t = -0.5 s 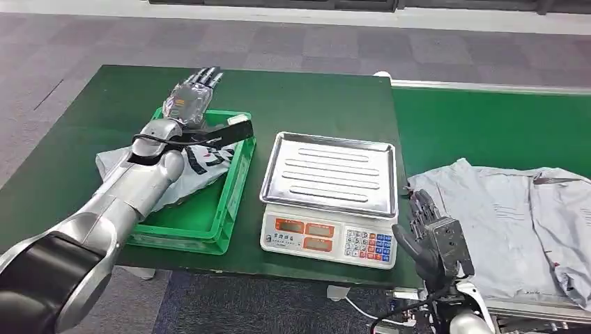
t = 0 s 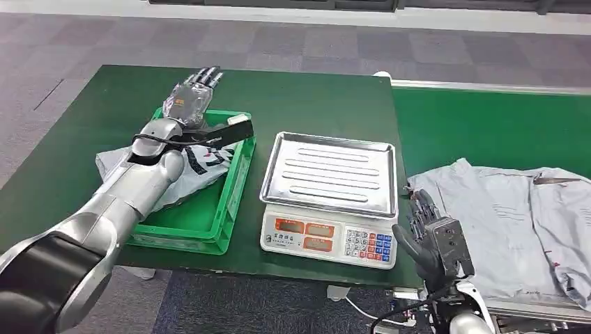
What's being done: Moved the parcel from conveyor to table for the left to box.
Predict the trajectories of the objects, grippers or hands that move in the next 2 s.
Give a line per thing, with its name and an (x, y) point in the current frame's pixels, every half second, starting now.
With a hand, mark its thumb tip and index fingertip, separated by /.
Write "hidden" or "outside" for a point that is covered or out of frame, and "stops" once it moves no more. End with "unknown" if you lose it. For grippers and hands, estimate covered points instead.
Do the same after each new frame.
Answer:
left robot hand: (214, 126)/(223, 73) (214, 126)/(223, 73) (258, 121)/(256, 51) (279, 124)/(276, 42) (285, 133)/(286, 42)
right robot hand: (394, 227)/(413, 194) (394, 227)/(413, 194) (409, 234)/(421, 204) (415, 236)/(425, 208) (415, 235)/(426, 208)

